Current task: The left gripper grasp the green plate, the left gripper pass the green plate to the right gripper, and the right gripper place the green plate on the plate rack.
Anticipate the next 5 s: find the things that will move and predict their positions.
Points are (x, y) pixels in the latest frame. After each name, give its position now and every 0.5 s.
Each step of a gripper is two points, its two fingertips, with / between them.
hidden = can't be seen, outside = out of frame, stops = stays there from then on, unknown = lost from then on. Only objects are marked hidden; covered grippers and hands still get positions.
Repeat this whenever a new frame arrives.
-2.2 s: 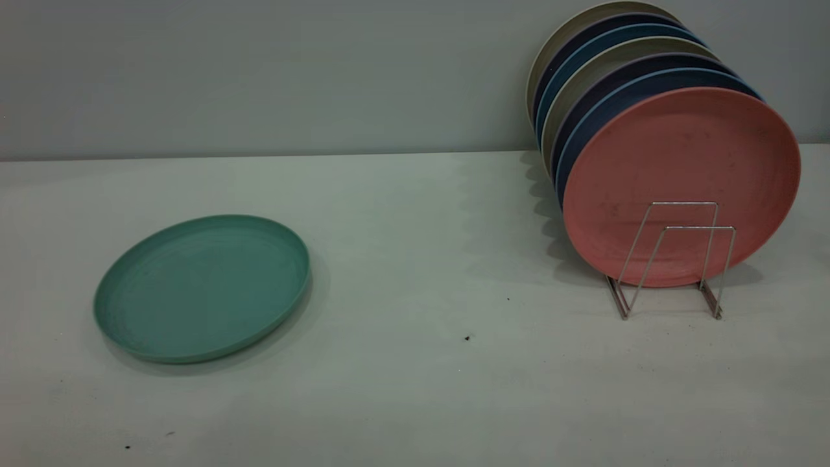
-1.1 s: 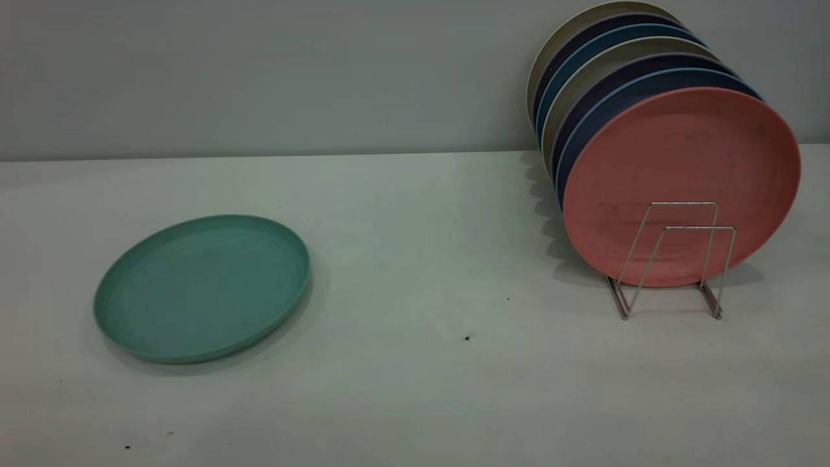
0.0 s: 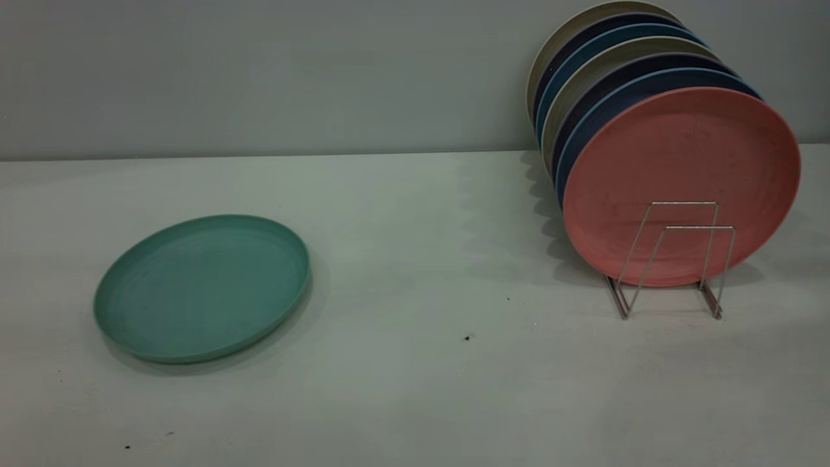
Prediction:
green plate: (202, 288) (202, 288) (202, 288) (202, 288) (202, 288) (219, 291) (281, 195) (407, 192) (449, 188) (466, 174) (479, 164)
robot's left gripper: outside outside outside (37, 312)/(91, 291) (100, 324)/(140, 301) (128, 313)/(130, 311) (182, 196)/(183, 196) (315, 192)/(316, 191) (338, 201)/(339, 200) (346, 200)/(347, 199) (367, 171)/(369, 169)
robot's right gripper: outside outside (562, 129)/(608, 126) (500, 227)/(547, 229) (495, 221)/(543, 226) (489, 204)/(538, 217) (557, 137)/(596, 170) (541, 111)/(577, 149) (548, 129)/(585, 162) (558, 143)/(596, 175) (573, 155)/(584, 164)

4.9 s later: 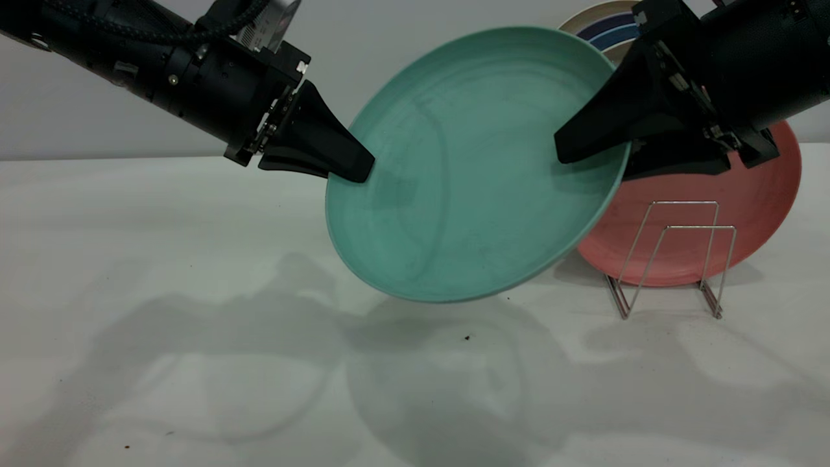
green plate: (479, 163) (476, 165) (494, 170) (588, 131) (678, 78) (705, 78) (714, 57) (713, 100) (707, 98) (702, 96) (700, 123)
robot's left gripper: (367, 171)/(368, 170) (363, 175)/(383, 150) (312, 93)/(332, 64) (228, 41)/(245, 9) stops
robot's right gripper: (565, 148)/(590, 170) (581, 166)/(586, 169) (582, 167)/(586, 168) (681, 50)/(682, 44) (770, 1)/outside outside outside (800, 18)/(802, 12) (790, 29)/(791, 23) (783, 25)/(785, 19) (776, 50)/(778, 44)

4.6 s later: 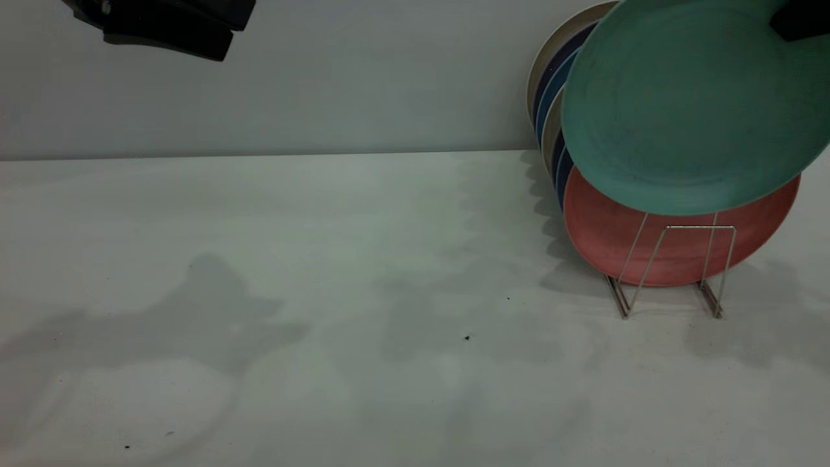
green plate: (700, 96) (700, 133) (699, 170) (699, 207) stops
robot's left gripper: (228, 44)/(246, 12) (228, 44)/(246, 12) (228, 43)/(246, 12) (228, 43)/(246, 12) (193, 9)/outside outside outside outside outside outside outside
robot's right gripper: (782, 28)/(785, 22) (776, 50)/(778, 44) (760, 66)/(768, 42) (741, 74)/(748, 47) outside outside outside outside outside outside outside

